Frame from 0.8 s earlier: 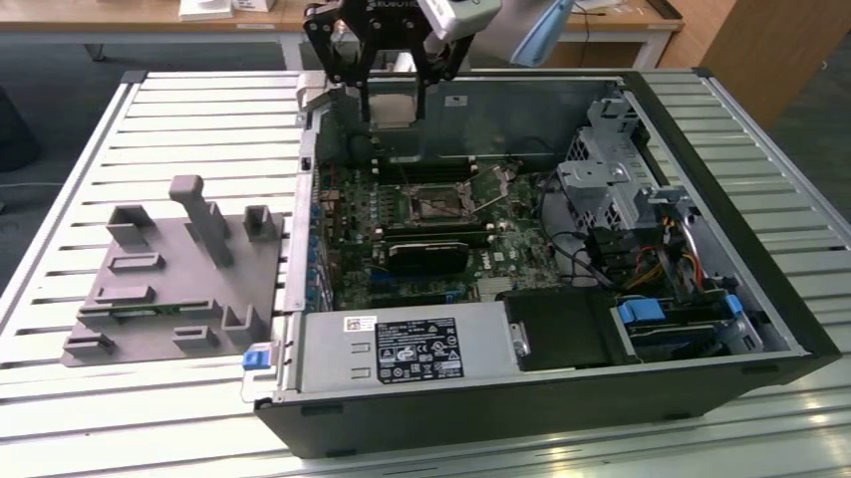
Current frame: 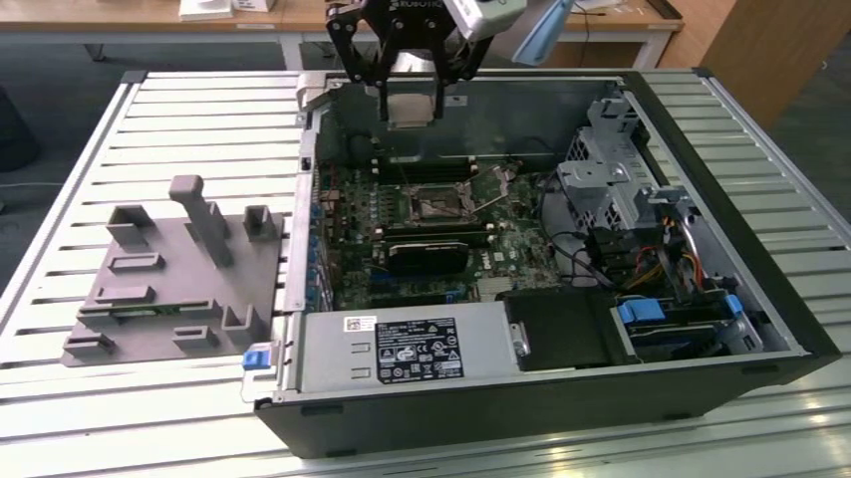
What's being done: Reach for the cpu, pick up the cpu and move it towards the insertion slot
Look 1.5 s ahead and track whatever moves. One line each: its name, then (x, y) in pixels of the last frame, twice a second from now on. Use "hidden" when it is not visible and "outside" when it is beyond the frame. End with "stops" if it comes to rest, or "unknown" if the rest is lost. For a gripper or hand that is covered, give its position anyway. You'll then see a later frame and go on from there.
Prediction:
cpu in gray holder: (411, 110) (418, 110) (424, 110) (428, 110)

